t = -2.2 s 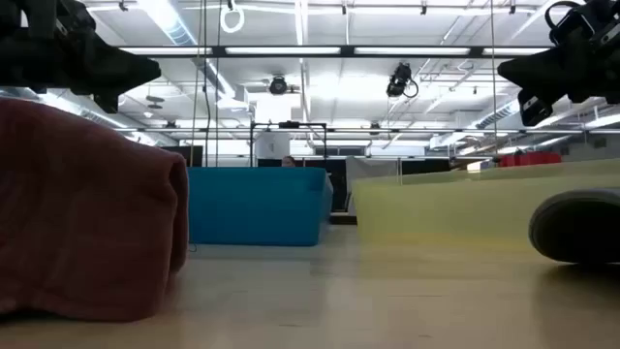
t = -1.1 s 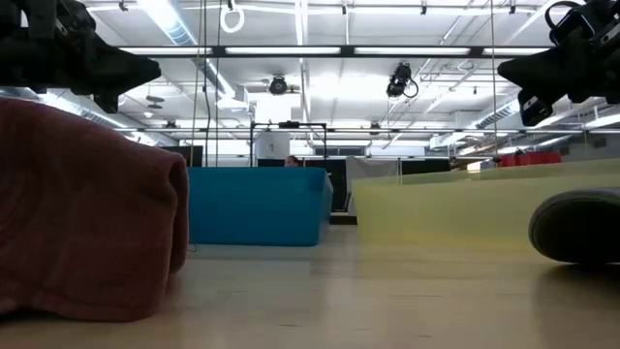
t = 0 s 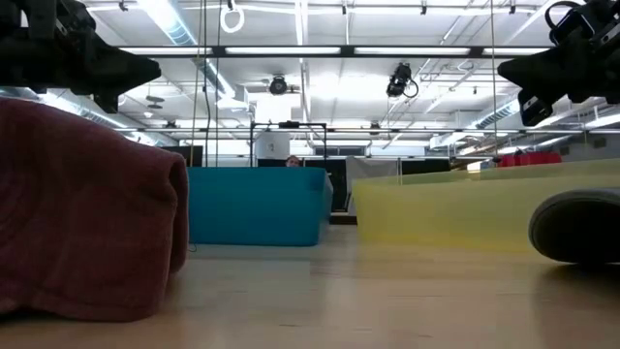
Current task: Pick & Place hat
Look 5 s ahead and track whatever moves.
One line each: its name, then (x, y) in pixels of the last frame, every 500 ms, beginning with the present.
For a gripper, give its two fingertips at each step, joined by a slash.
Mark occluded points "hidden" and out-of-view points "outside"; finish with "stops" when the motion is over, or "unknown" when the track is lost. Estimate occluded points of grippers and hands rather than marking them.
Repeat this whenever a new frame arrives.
robot's left gripper: (161, 71)/(158, 66) (161, 71)/(158, 66) (161, 71)/(158, 65) (161, 71)/(158, 65) (161, 69)/(158, 67) (160, 61)/(158, 57) (155, 28)/(153, 23) (155, 43)/(157, 39) (142, 113)/(152, 102) (104, 175)/(124, 170) (91, 203)/(104, 203)
robot's right gripper: (501, 66)/(500, 68) (501, 66)/(500, 68) (501, 66)/(500, 68) (501, 66)/(500, 68) (501, 66)/(500, 68) (500, 67)/(499, 68) (482, 76)/(482, 77) (481, 73)/(481, 75) (479, 70)/(481, 77) (476, 96)/(478, 101) (476, 96)/(478, 101)

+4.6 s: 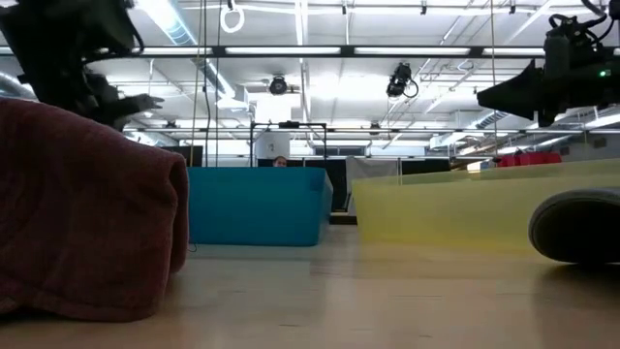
dark red cloth: hidden hidden hidden (203, 142) (251, 129) (254, 144) (230, 166) (230, 170) (229, 175) (233, 176) (238, 174)
blue plastic bin: (242, 206) (242, 206) (250, 206) (260, 207) stops
robot's left gripper: (98, 183)/(120, 178) (91, 209)/(96, 210) (157, 172)/(157, 172) (207, 102)/(207, 102) (247, 104)/(247, 104) (262, 113)/(262, 113) (248, 156)/(247, 157) (271, 104)/(269, 105) (262, 170)/(261, 175) (274, 147)/(274, 148) (289, 176)/(288, 177)

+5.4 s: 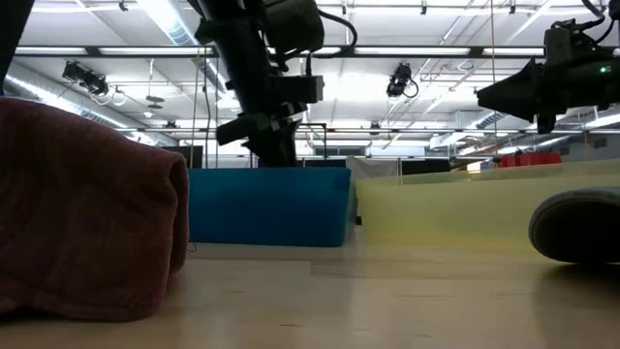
dark red cloth: (85, 213) (85, 213) (85, 213) (85, 213) (88, 215) (93, 218) (88, 210) (111, 101) (174, 63) (247, 157) (241, 170)
blue plastic bin: (260, 207) (260, 207) (260, 207) (260, 207) (260, 207) (260, 207) (260, 207) (260, 207) (256, 206) (250, 206) (241, 206)
robot's left gripper: (296, 174)/(289, 179) (240, 93)/(235, 92) (90, 73)/(102, 58) outside outside outside outside (61, 5)/(60, 4) (275, 18)/(274, 19) (295, 137)/(294, 138) (298, 194)/(295, 195)

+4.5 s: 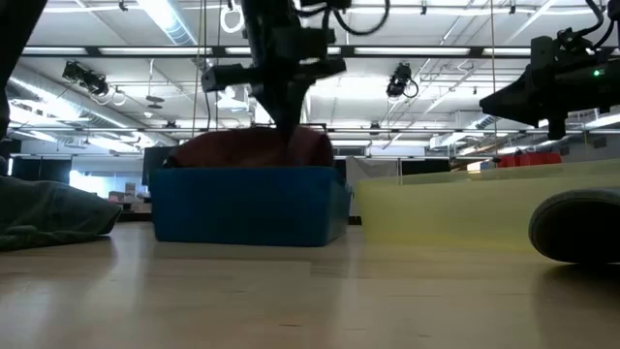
dark red cloth: (252, 163) (241, 171) (229, 179) (225, 182) stops
dark green cloth: hidden hidden hidden hidden hidden hidden hidden hidden hidden (473, 106) (470, 134)
blue plastic bin: (250, 206) (241, 206) (231, 206) stops
robot's left gripper: (295, 143)/(294, 143) (298, 194)/(295, 195) (286, 158)/(276, 158) (280, 46)/(275, 44) (250, 40)/(251, 37) (249, 109)/(252, 106) stops
robot's right gripper: (479, 103)/(482, 109) (479, 103)/(482, 109) (479, 103)/(482, 109) (478, 74)/(479, 81) (462, 62)/(464, 66) (485, 156)/(489, 154) (497, 197)/(500, 193) (491, 206)/(491, 206) (462, 123)/(462, 123) (475, 85)/(475, 85) (466, 150)/(465, 150)

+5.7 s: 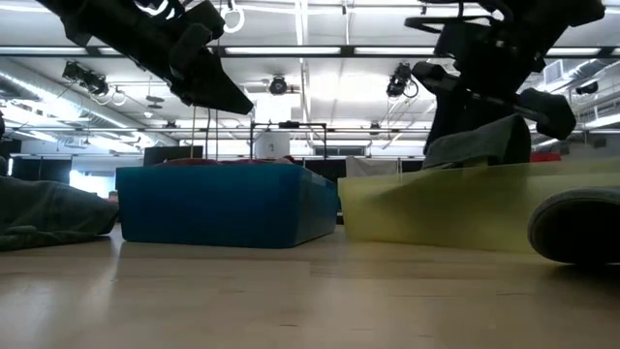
dark green cloth: (465, 173) (465, 173) (465, 173) (465, 173) (465, 173) (444, 177) (444, 177) (444, 177) (444, 177) (444, 177) (428, 182)
dark green cloth: (587, 227) (587, 227) (587, 227) (587, 227) (587, 227) (560, 225) (549, 217) (516, 189) (469, 148) (422, 107) (414, 98)
yellow translucent bin: (486, 207) (485, 207) (484, 207) (484, 207) (484, 207) (467, 207) (467, 207) (467, 207) (467, 207) (467, 207) (454, 207)
robot's right gripper: (434, 156)/(425, 151) (421, 81)/(407, 75) (451, 1)/(435, 12) outside outside outside outside outside outside (438, 86)/(438, 86) (419, 78)/(419, 78)

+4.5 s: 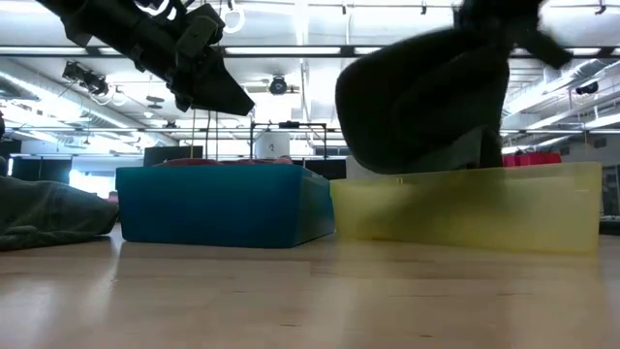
dark red cloth: (224, 182) (220, 182) (218, 182) (218, 182) (218, 182) (218, 182) (215, 182) stops
dark green cloth: (444, 177) (428, 182) (417, 184) (410, 184) (405, 183) (405, 183) (398, 182) (388, 181) stops
dark green cloth: (422, 107) (414, 98) (422, 119) (436, 152) (431, 153) (431, 154) (425, 152) (417, 151) stops
blue plastic bin: (226, 206) (220, 206) (217, 206) (217, 206) (217, 206) (217, 206) (214, 206) (209, 206) stops
yellow translucent bin: (467, 207) (454, 207) (446, 207) (446, 207) (446, 207) (446, 207) (444, 207) stops
robot's right gripper: (438, 86)/(438, 86) (419, 78)/(419, 78) (422, 90)/(422, 90) (408, 104)/(408, 104) (412, 143)/(411, 143) (408, 107)/(403, 100) (416, 148)/(401, 139) (388, 156)/(380, 151) (376, 127)/(376, 127) (389, 128)/(385, 126) (383, 151)/(369, 144)

